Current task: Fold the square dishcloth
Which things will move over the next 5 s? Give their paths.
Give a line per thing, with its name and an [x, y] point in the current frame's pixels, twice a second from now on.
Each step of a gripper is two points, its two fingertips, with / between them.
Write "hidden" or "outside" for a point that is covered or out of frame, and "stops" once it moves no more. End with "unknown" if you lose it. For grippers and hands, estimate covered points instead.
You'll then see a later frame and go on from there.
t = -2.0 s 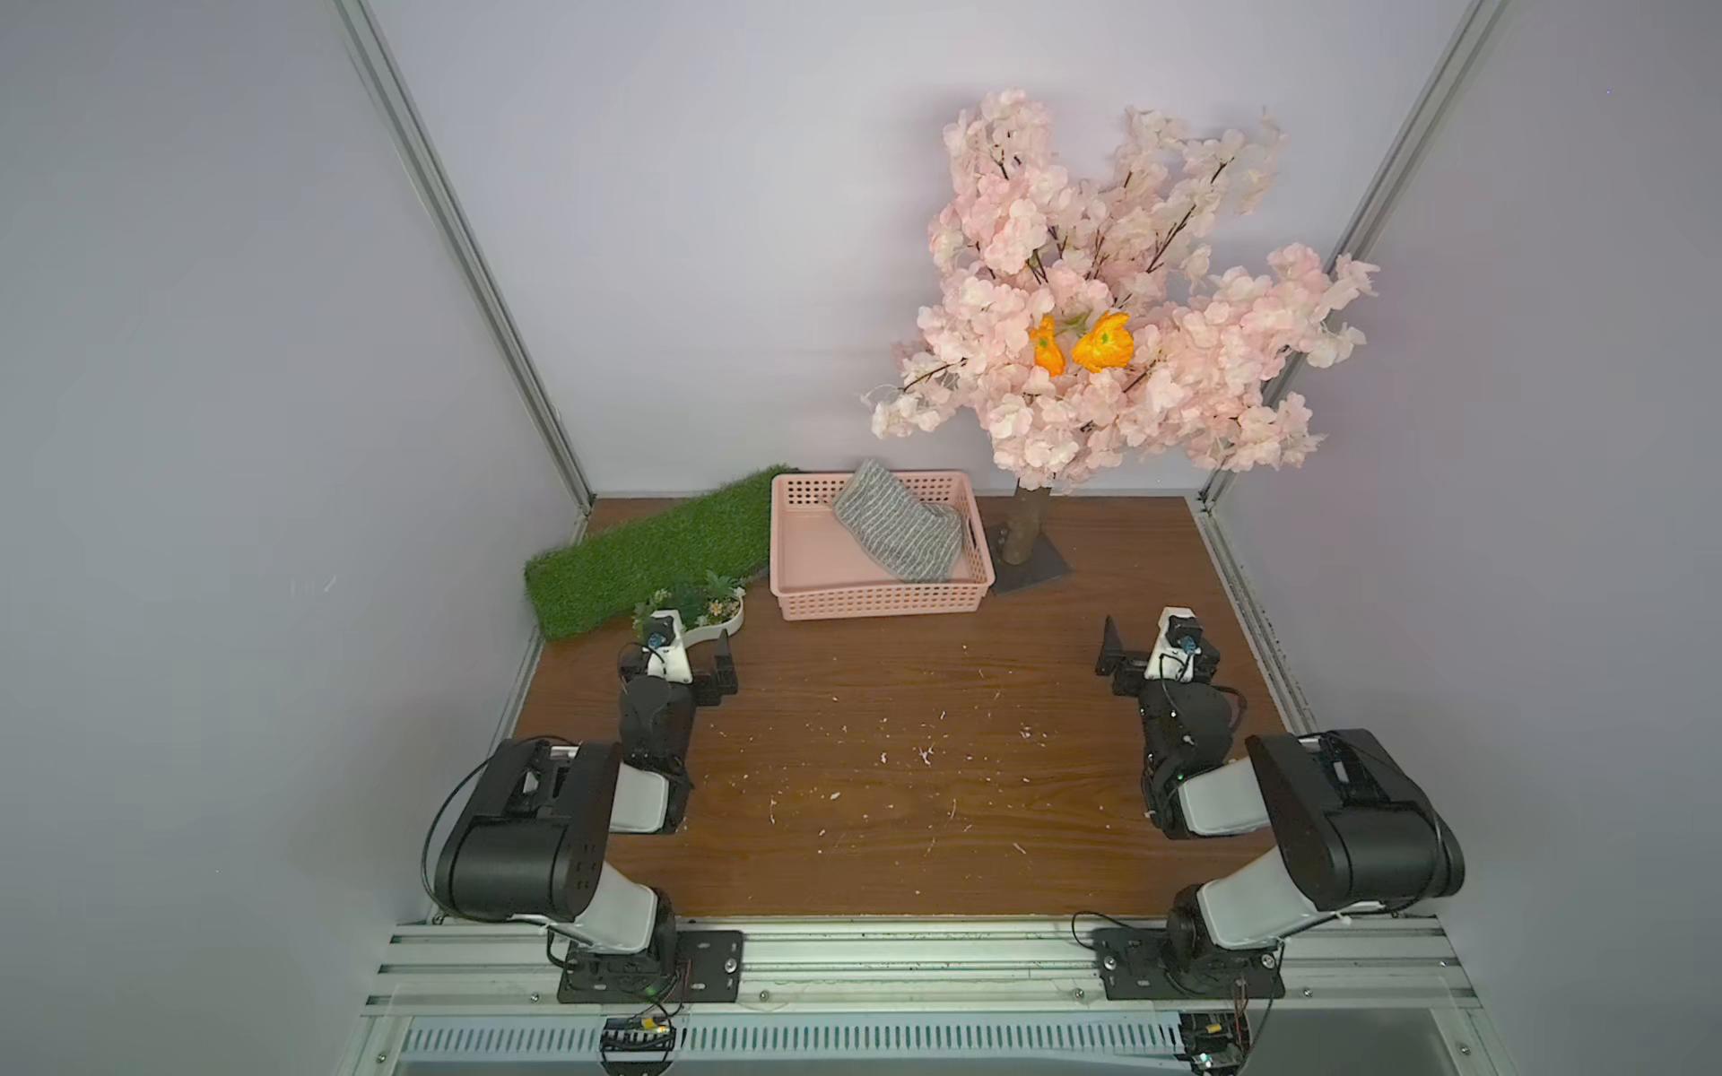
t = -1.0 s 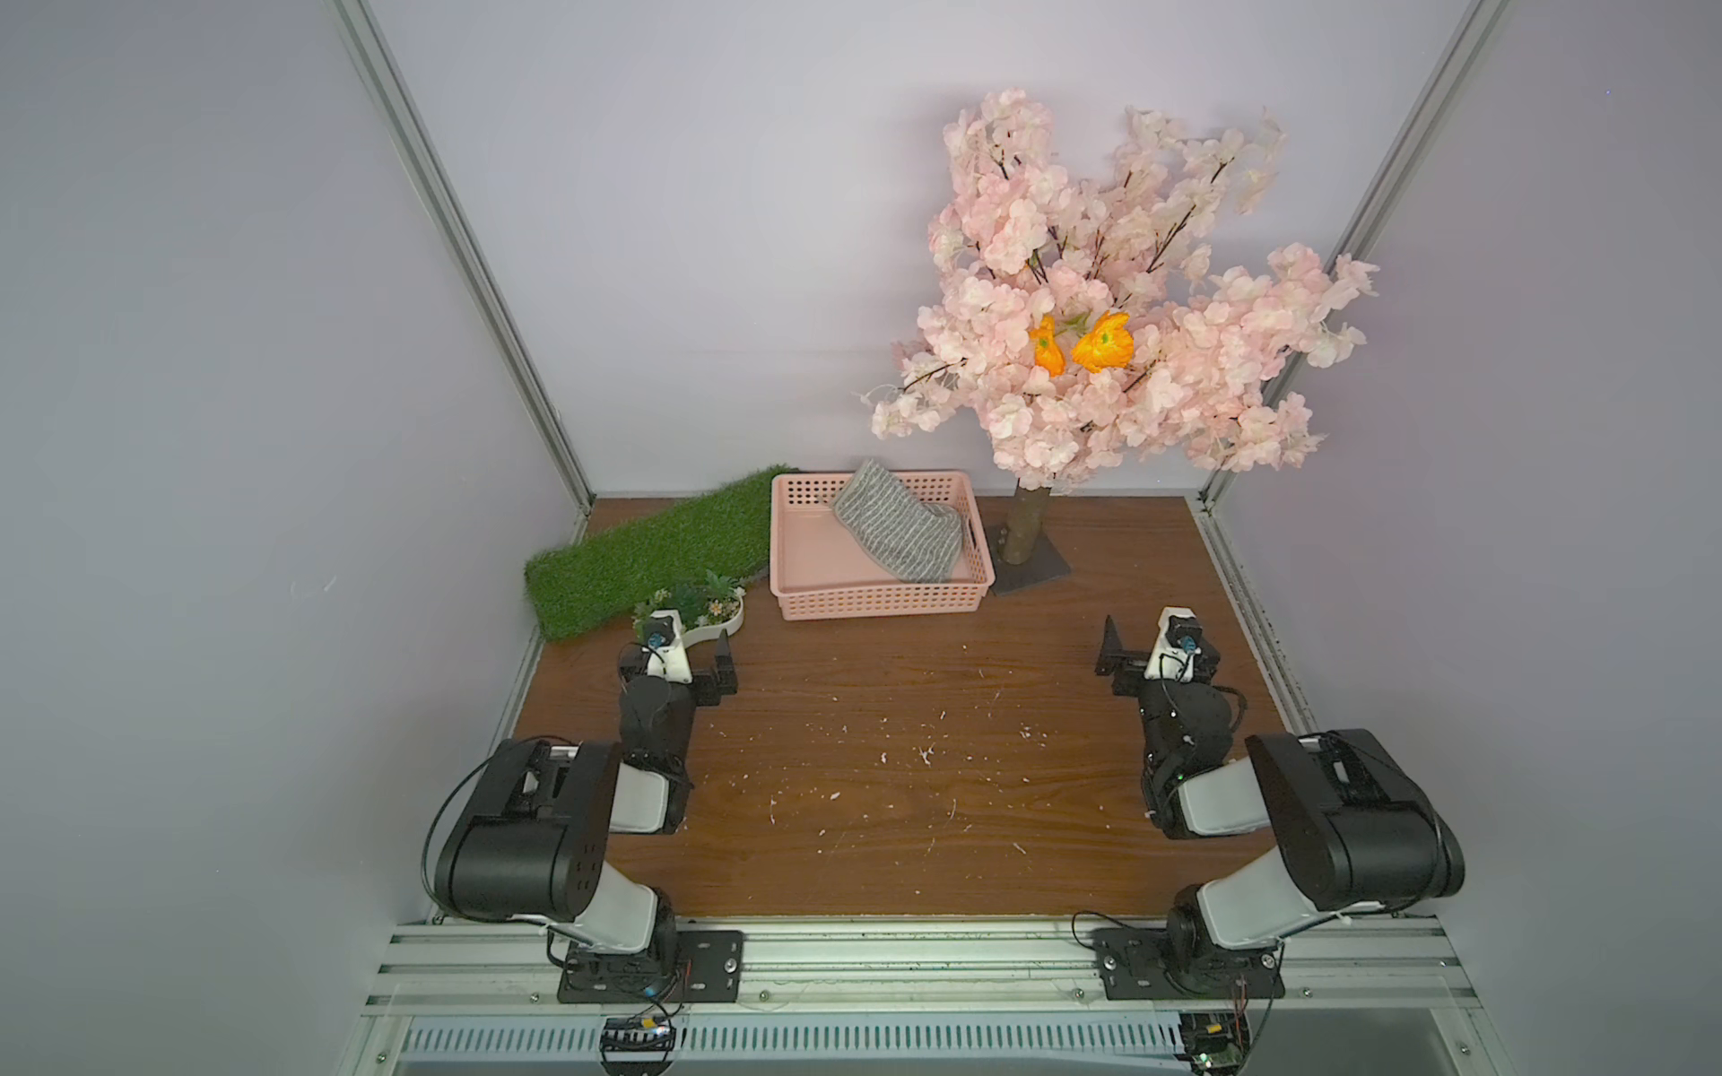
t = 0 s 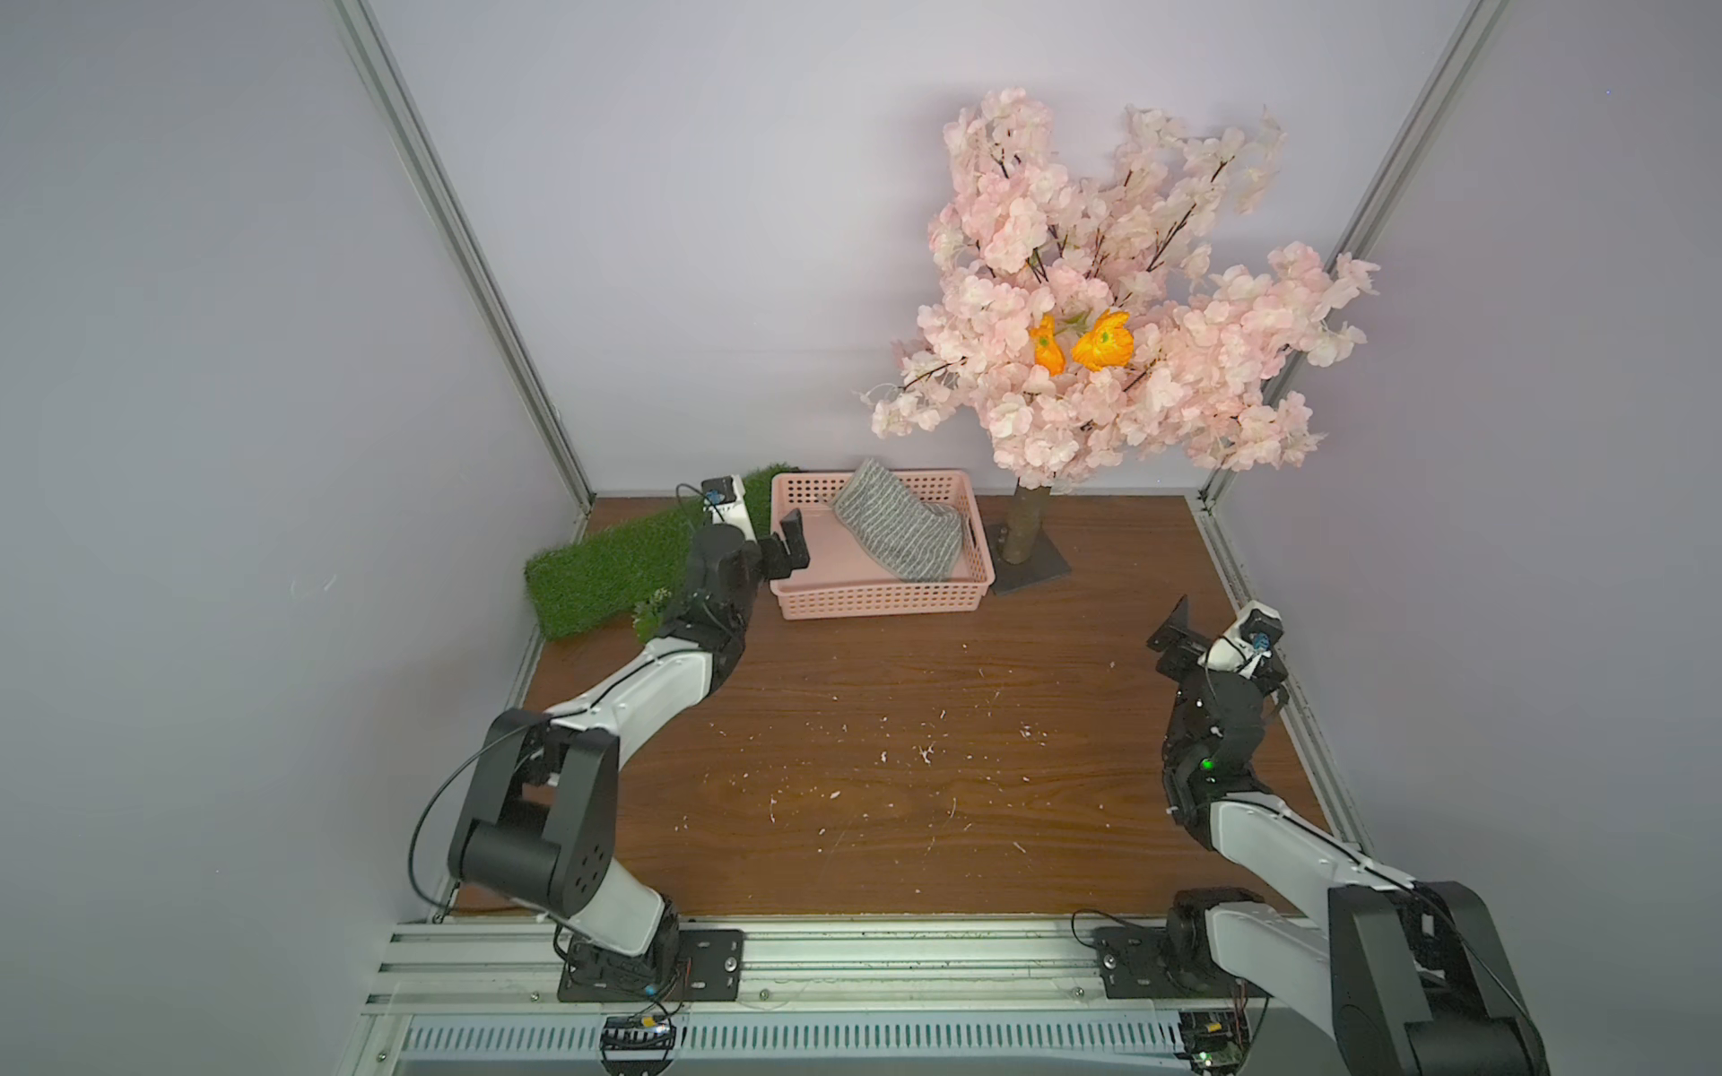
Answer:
grey striped dishcloth: [899, 522] [899, 522] [899, 522] [900, 522] [904, 522] [866, 502] [890, 494] [916, 635] [917, 707] stops
robot's left gripper: [734, 521]/[795, 514] [805, 492]/[859, 485] [851, 531]/[902, 534] [871, 533]/[902, 537] [886, 526]/[886, 526] [857, 456]/[857, 456] [892, 427]/[892, 427] [909, 631]/[909, 631] [878, 719]/[891, 718] [812, 717]/[851, 711] [796, 723]/[848, 713]
robot's right gripper: [1187, 599]/[1255, 633] [1185, 594]/[1252, 630] [1184, 596]/[1251, 633] [1185, 595]/[1251, 632] [1187, 594]/[1254, 631] [1188, 593]/[1254, 631] [1188, 592]/[1254, 629] [1187, 591]/[1254, 628] [1157, 573]/[1225, 602] [1026, 623]/[1091, 632] [955, 709]/[1012, 708]

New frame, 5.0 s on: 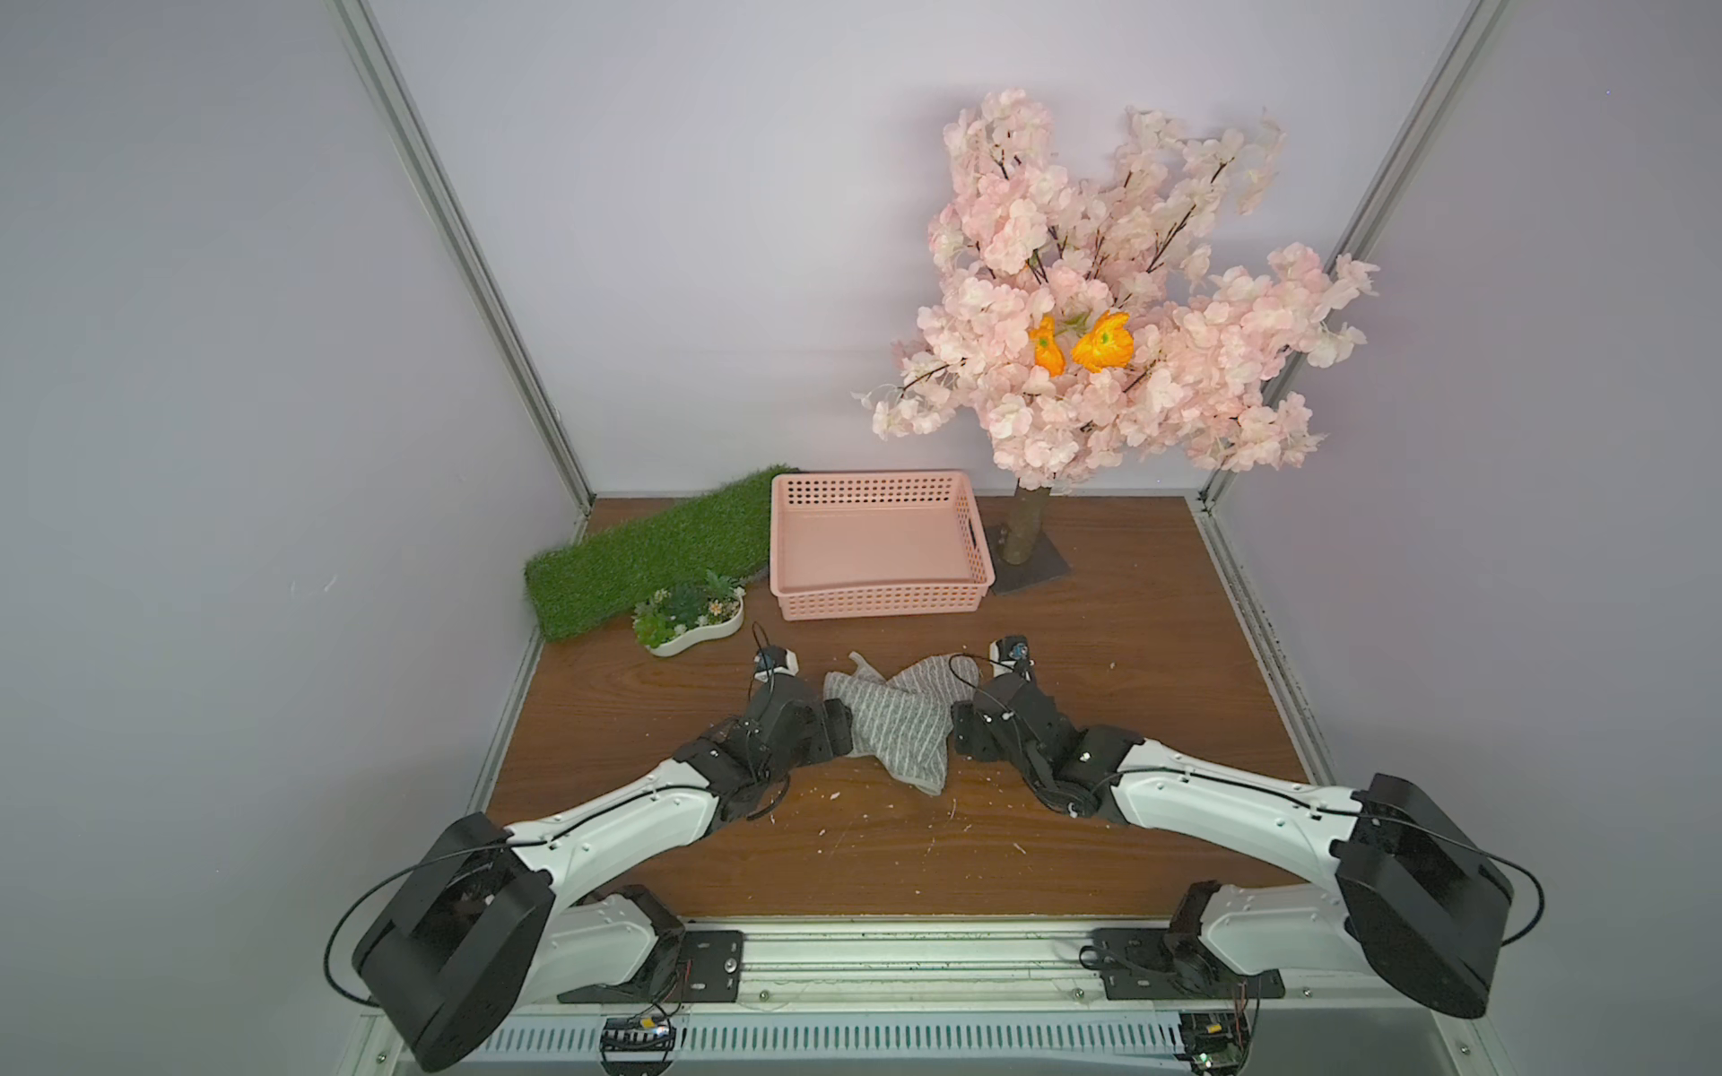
grey striped dishcloth: [909, 716] [902, 723] [901, 710] [907, 663] [923, 686] [938, 710] [950, 718] [950, 718] [940, 713] [912, 702] [912, 702]
robot's left gripper: [796, 723]/[848, 713] [817, 738]/[862, 731] [834, 732]/[837, 731] [838, 641]/[838, 641] [833, 674]/[833, 674] [821, 747]/[836, 745] [846, 658]/[883, 659] [864, 663]/[884, 665] [845, 658]/[845, 658] [802, 649]/[802, 649] [806, 643]/[806, 643]
robot's right gripper: [955, 709]/[1012, 708] [929, 779]/[982, 769] [928, 776]/[948, 772] [991, 666]/[991, 666] [1003, 692]/[1005, 692] [1004, 779]/[1041, 766] [1023, 688]/[1060, 690] [1012, 696]/[1042, 700] [1002, 688]/[1030, 691] [984, 680]/[1009, 681] [989, 729]/[1018, 733]

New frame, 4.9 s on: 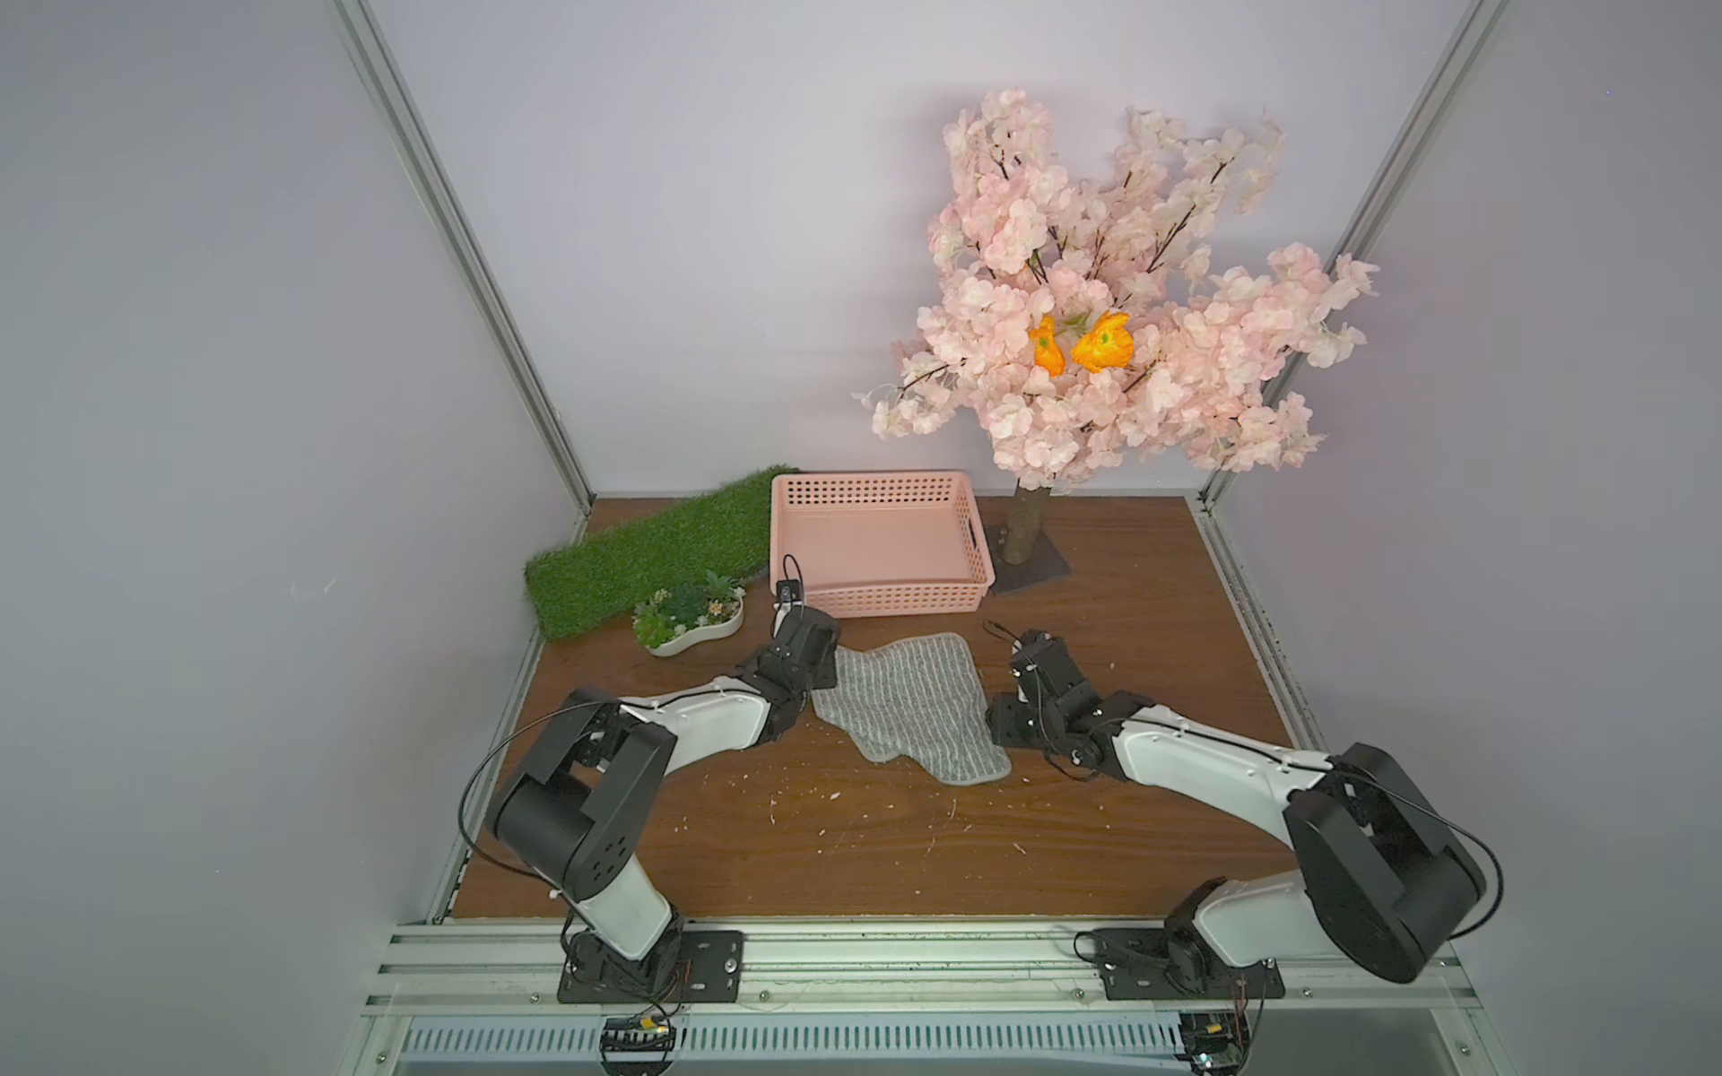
robot's left gripper: [806, 644]/[806, 644] [809, 639]/[809, 639] [812, 632]/[841, 634] [868, 738]/[889, 758] [886, 756]/[904, 782] [900, 763]/[905, 771] [905, 782]/[905, 782] [909, 768]/[925, 793] [915, 763]/[921, 771] [897, 783]/[897, 783] [887, 810]/[887, 810]
robot's right gripper: [989, 716]/[1016, 719] [987, 750]/[1011, 754] [1028, 727]/[1028, 727] [1030, 725]/[1030, 725] [1030, 725]/[1030, 725] [1030, 726]/[1030, 726] [1043, 706]/[1043, 706] [1042, 707]/[1042, 707] [1040, 707]/[1040, 707] [1044, 716]/[1044, 716] [1027, 745]/[1049, 749]

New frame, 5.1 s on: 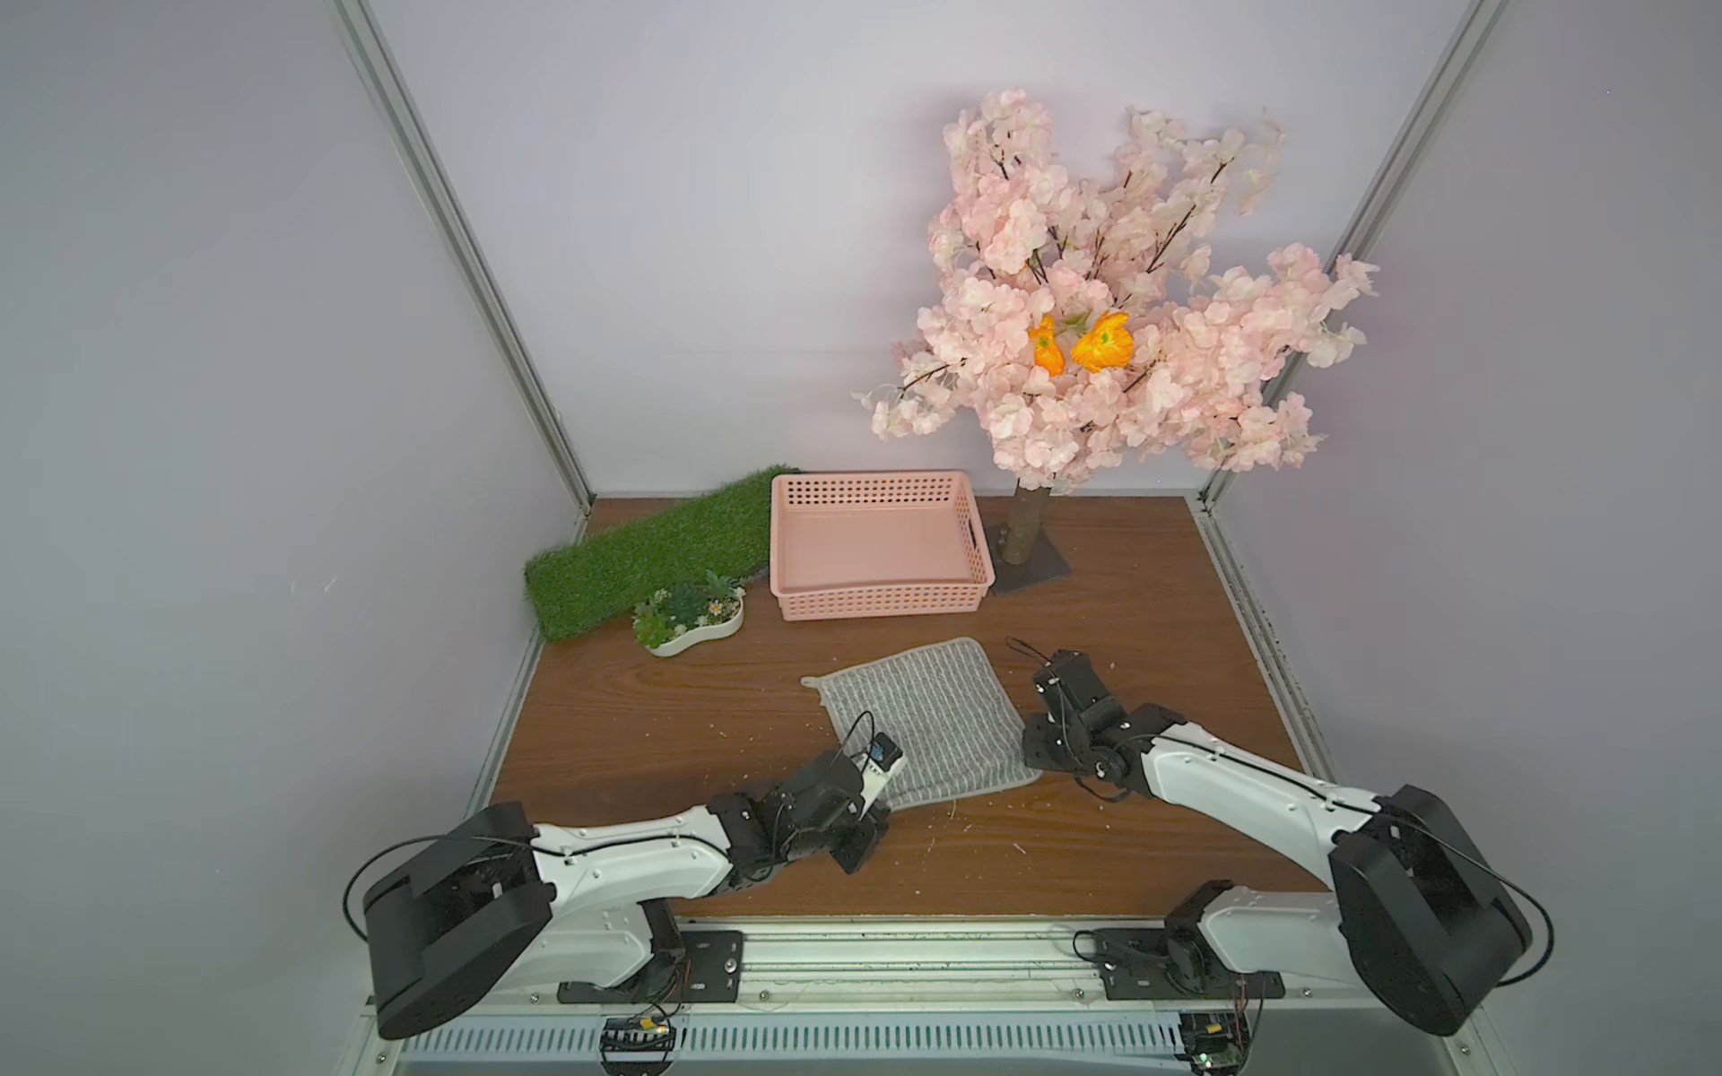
grey striped dishcloth: [928, 724] [934, 732] [934, 732] [934, 732] [937, 734] [942, 730] [942, 724] [940, 719] [935, 705] [936, 688] [936, 686]
robot's left gripper: [887, 812]/[887, 812] [870, 741]/[900, 758] [799, 669]/[836, 664] [795, 688]/[829, 682] [824, 671]/[824, 671] [837, 654]/[837, 654] [842, 642]/[842, 642] [842, 642]/[842, 642] [841, 617]/[841, 617] stops
robot's right gripper: [1025, 741]/[1048, 744] [981, 654]/[1004, 653] [958, 632]/[980, 629] [963, 630]/[983, 627] [968, 637]/[985, 636] [982, 643]/[998, 644] [991, 637]/[1008, 639] [992, 638]/[997, 638] [994, 625]/[994, 625] [991, 592]/[991, 592] [995, 612]/[995, 612]

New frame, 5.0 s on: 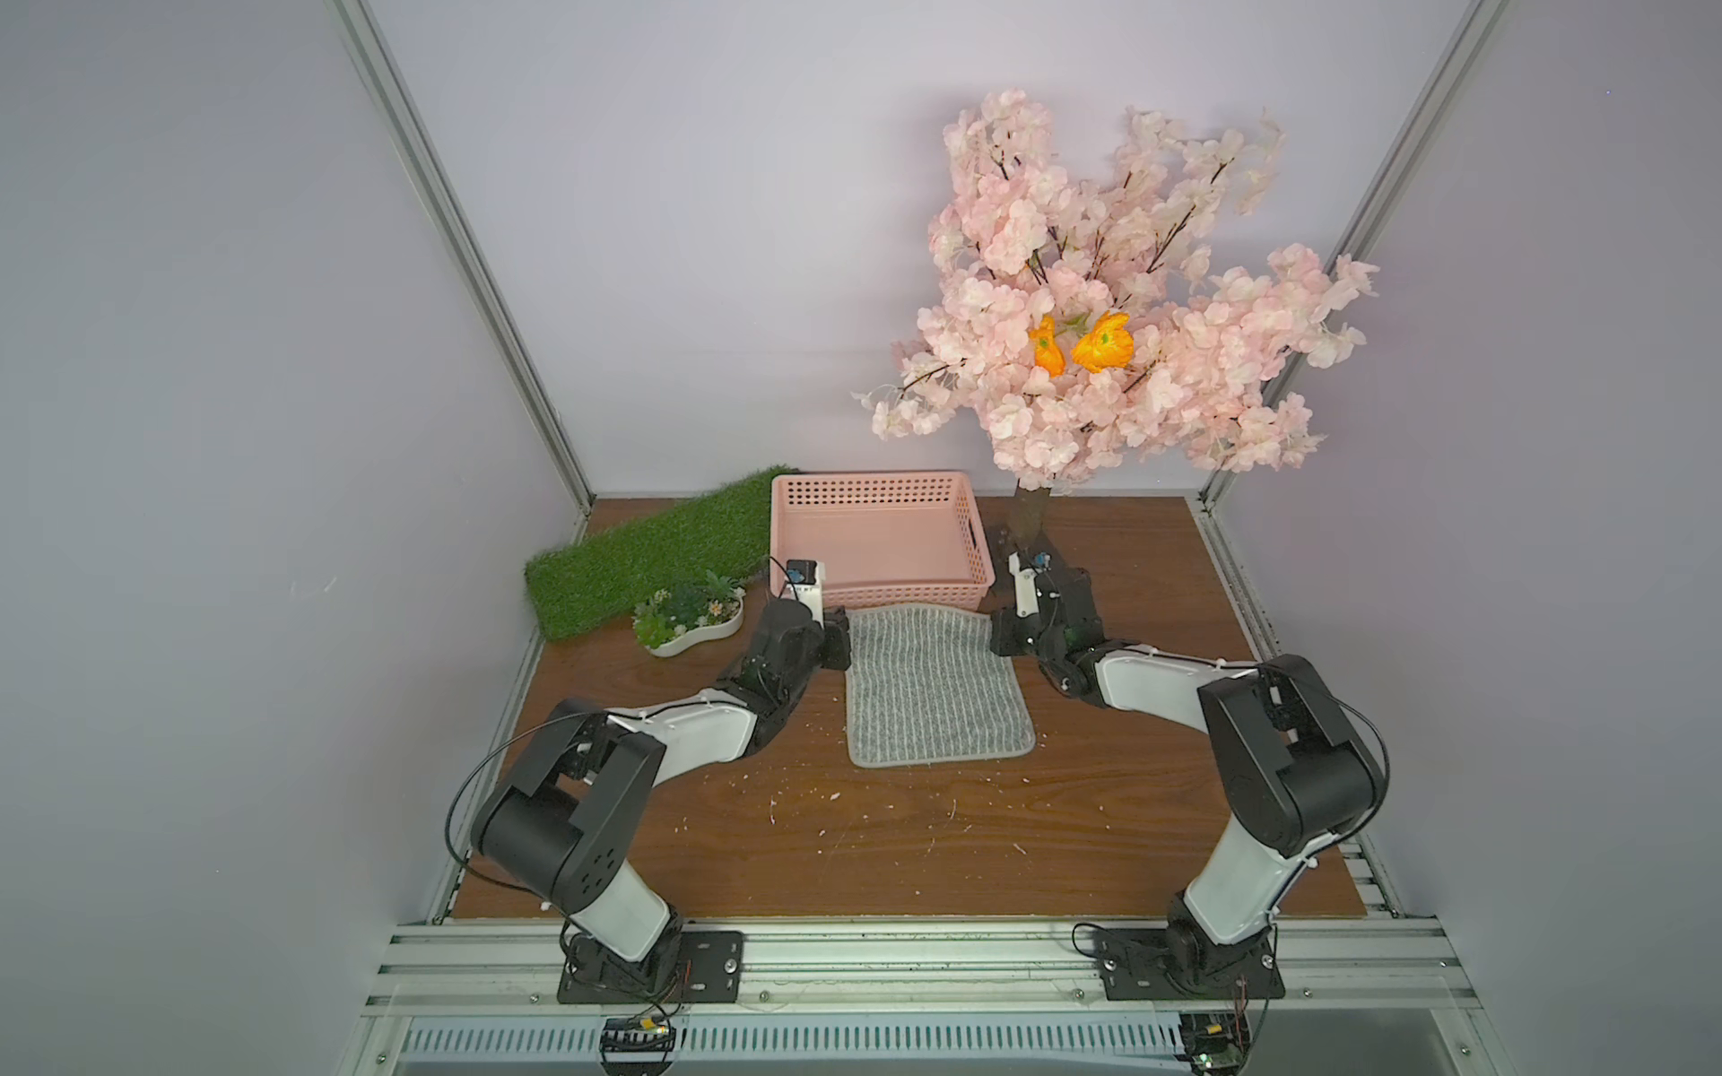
grey striped dishcloth: [936, 686] [939, 702] [944, 718] [950, 726] [952, 731] [952, 738] [955, 744] stops
robot's left gripper: [842, 609]/[842, 609] [839, 643]/[839, 643] [850, 671]/[850, 671] [843, 694]/[843, 694] [845, 700]/[845, 700] [846, 715]/[846, 715] [846, 730]/[846, 730] [840, 739]/[851, 741] [836, 727]/[850, 730] [852, 716]/[866, 719] [886, 718]/[897, 721]
robot's right gripper: [995, 612]/[995, 612] [1010, 638]/[1010, 638] [1014, 666]/[1015, 666] [1026, 696]/[1026, 696] [1030, 713]/[1030, 713] [1027, 740]/[1027, 740] [1029, 754]/[1030, 754] [1032, 771]/[1045, 777] [1039, 746]/[1051, 752] [1061, 731]/[1069, 735] [1013, 772]/[1018, 774]

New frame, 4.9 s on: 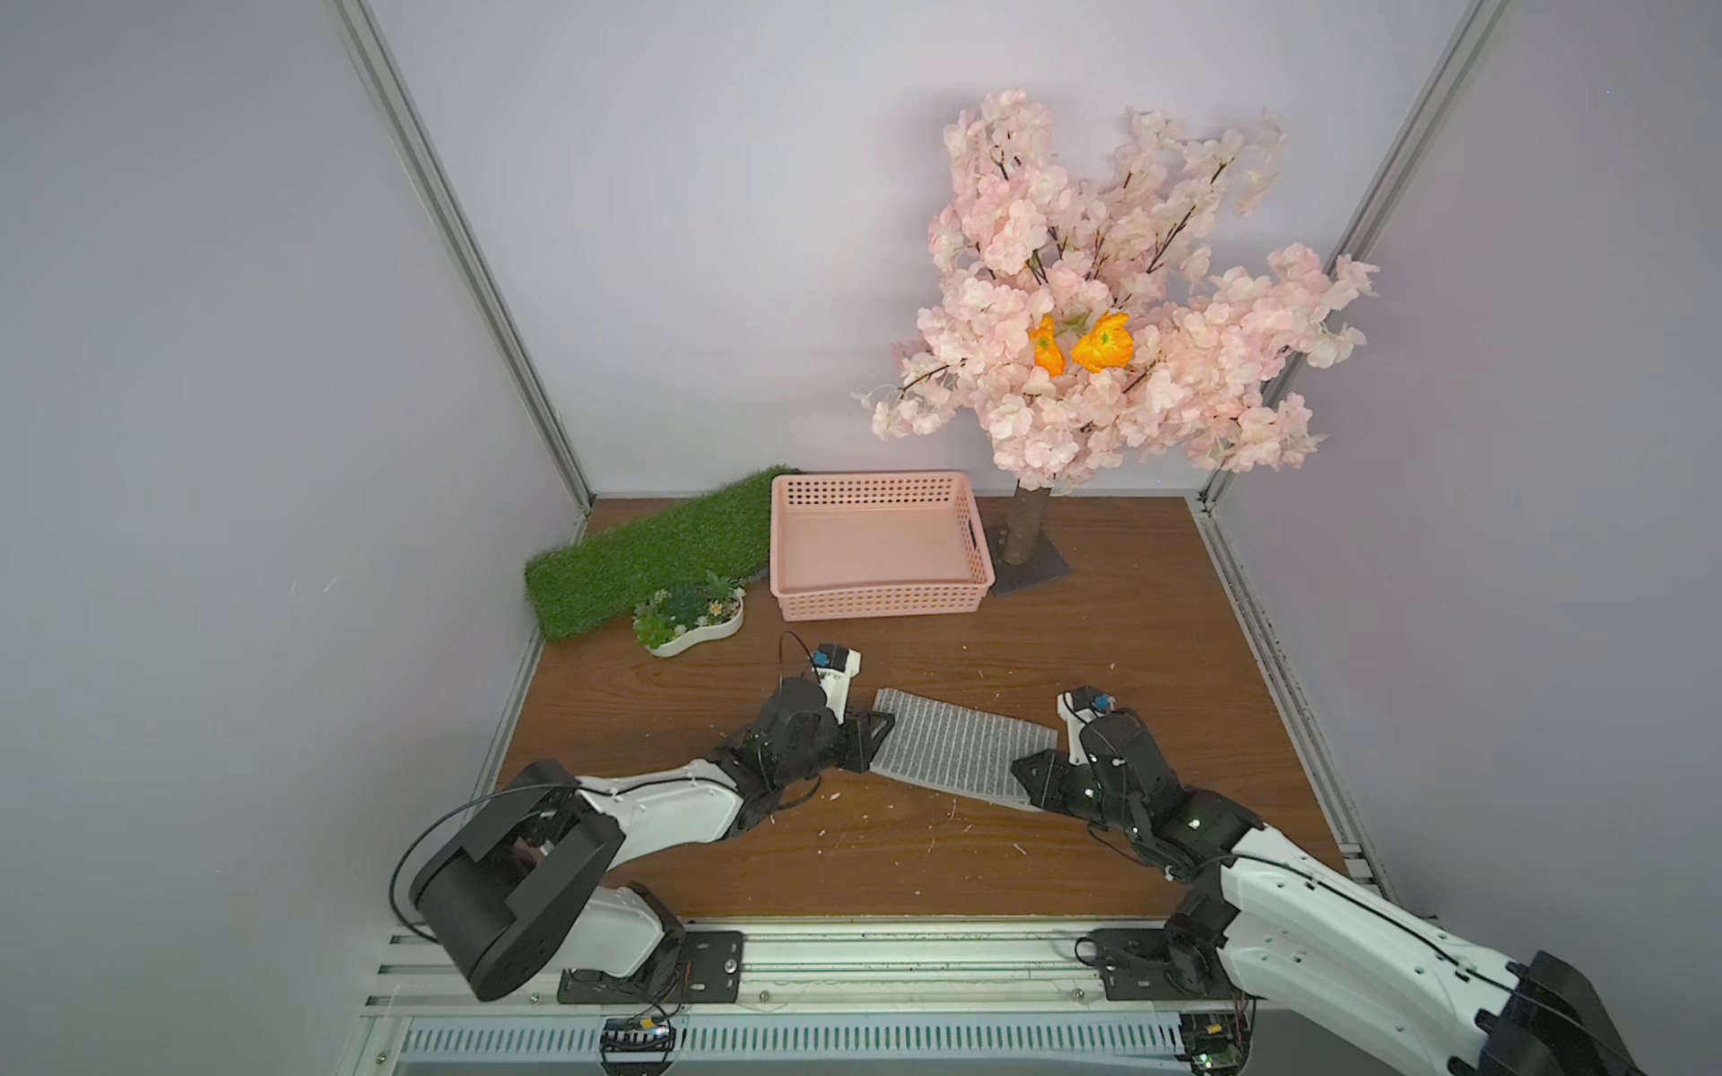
robot's left gripper: [883, 717]/[894, 720] [909, 698]/[918, 699] [880, 699]/[888, 698] [867, 682]/[876, 681] [900, 676]/[908, 676] [897, 700]/[904, 699] [895, 700]/[903, 699] [894, 687]/[907, 686] [873, 703]/[887, 701] stops
robot's right gripper: [1015, 767]/[1020, 769] [1024, 795]/[1032, 799] [1030, 760]/[1041, 766] [1044, 695]/[1060, 702] [1031, 670]/[1036, 672] [1038, 675]/[1041, 676] [1040, 664]/[1048, 668] [1060, 662]/[1078, 668] [1056, 688]/[1074, 692] [1053, 700]/[1069, 704] [1054, 708]/[1067, 710]

